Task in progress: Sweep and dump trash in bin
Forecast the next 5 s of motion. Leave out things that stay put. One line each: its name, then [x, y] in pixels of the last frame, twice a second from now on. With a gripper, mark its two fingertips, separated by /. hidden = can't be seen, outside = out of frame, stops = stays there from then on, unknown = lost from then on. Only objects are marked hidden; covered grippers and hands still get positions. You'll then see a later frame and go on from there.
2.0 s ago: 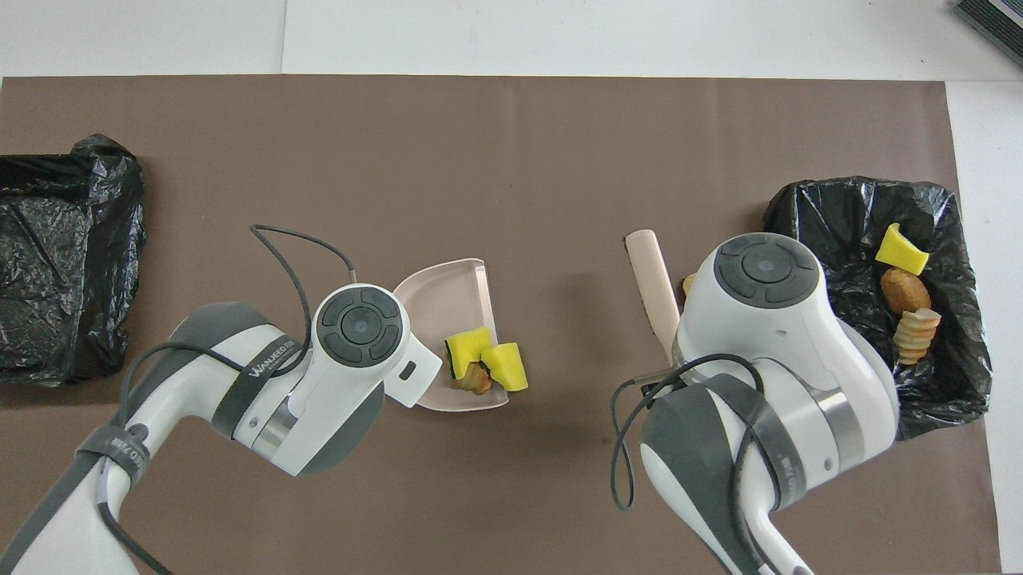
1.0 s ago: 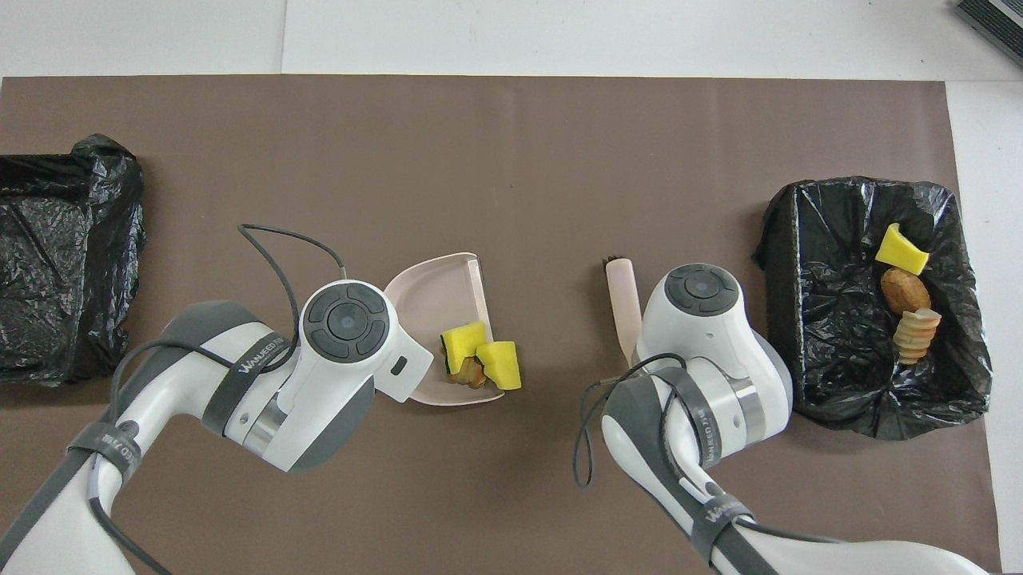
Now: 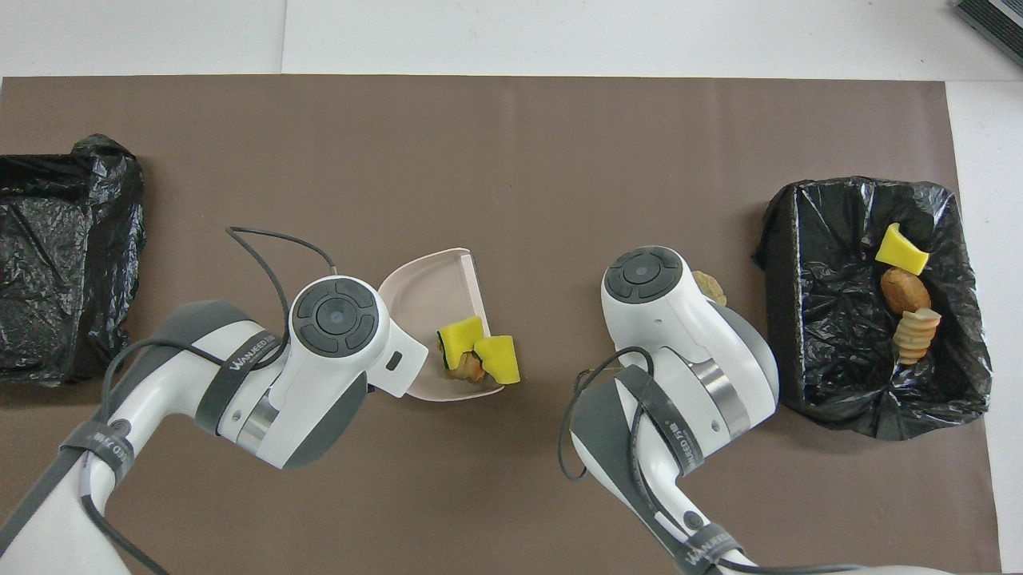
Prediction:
beige dustpan: [427, 331] [422, 327] [420, 327] [418, 327] [415, 327] [414, 328] [414, 330] [405, 329] [368, 297] [285, 281] [109, 289]
beige hand brush: hidden hidden [736, 336] [650, 351] [526, 390] [504, 387] [573, 376] [573, 392] [540, 402] [514, 434] [520, 451]
yellow sponge piece: [460, 337] [457, 334] [455, 334] [452, 335] [439, 340] [417, 338] [413, 341] [398, 341] [359, 312] [274, 298] [99, 303]
yellow sponge piece: [497, 358] [496, 353] [495, 351] [492, 352] [474, 358] [454, 357] [453, 364] [437, 366] [402, 337] [319, 324] [140, 338]
small brown food piece: [468, 367] [465, 363] [465, 363] [462, 364] [446, 371] [428, 371] [424, 373] [408, 371] [369, 343] [286, 331] [103, 342]
striped toy croissant: [705, 294] hidden [692, 295] [613, 303] [490, 331] [468, 339] [477, 340] [467, 345] [436, 312] [358, 297] [184, 310]
robot's left gripper: [358, 356]/[354, 337] [356, 356]/[350, 337] [355, 357]/[350, 338] [354, 359]/[349, 340] [353, 361]/[347, 342] [353, 361]/[347, 342] [350, 359]/[345, 339] [344, 355]/[342, 335] [315, 326]/[312, 305] [209, 307]/[207, 285] [16, 312]/[12, 288]
robot's right gripper: [679, 418]/[660, 418] [772, 398]/[752, 401] [769, 394]/[751, 397] [661, 417]/[645, 418] [534, 462]/[518, 464] [493, 460]/[476, 460] [601, 445]/[584, 449] [600, 454]/[583, 459] [537, 476]/[520, 478] [517, 508]/[498, 507] [530, 519]/[512, 519]

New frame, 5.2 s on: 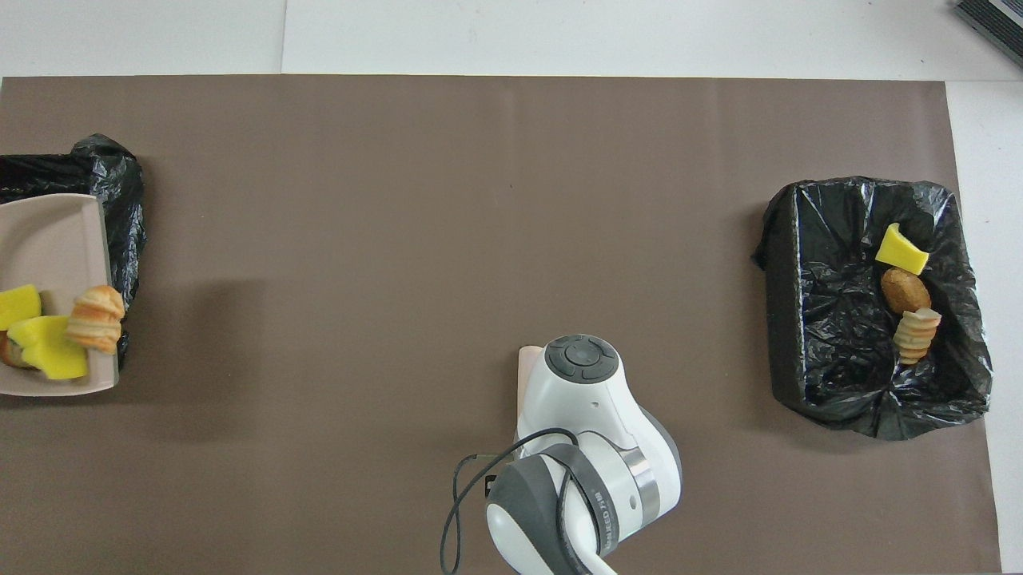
beige dustpan: [22, 295] hidden hidden hidden hidden hidden [3, 224] [93, 190] [272, 178] [451, 184] [511, 203]
yellow sponge piece: [13, 307] hidden hidden hidden hidden [2, 243] hidden [6, 233] stops
yellow sponge piece: [50, 347] hidden hidden hidden [0, 291] [0, 291] hidden [0, 291] stops
striped toy croissant: [97, 318] [15, 336] [7, 318] stops
robot's left gripper: outside outside outside outside outside outside outside outside [253, 239]/[233, 226] [439, 248]/[419, 245] [525, 270]/[506, 269]
robot's right gripper: [538, 519]/[520, 518] [536, 516]/[518, 515] [538, 516]/[519, 515] [546, 482]/[493, 482] [574, 385]/[514, 386] [687, 277]/[622, 276] [864, 239]/[782, 235] outside/[942, 270] outside/[936, 299] outside/[945, 307] outside/[948, 306]

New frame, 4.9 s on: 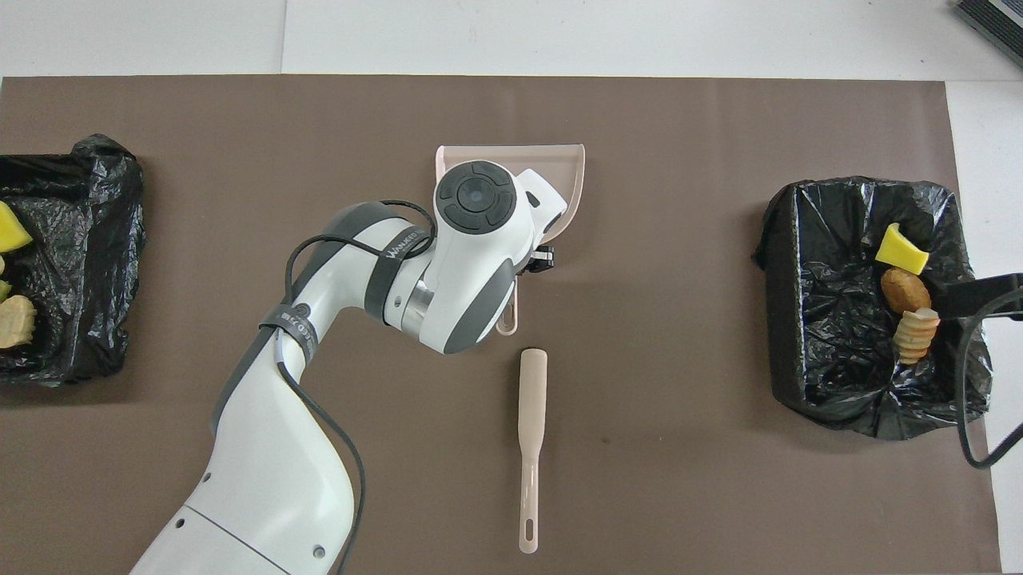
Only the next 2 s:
robot's left gripper: [519, 268]/[500, 268] [527, 259]/[505, 259] [523, 250]/[462, 251] [335, 259]/[267, 254] [120, 262]/[35, 251]

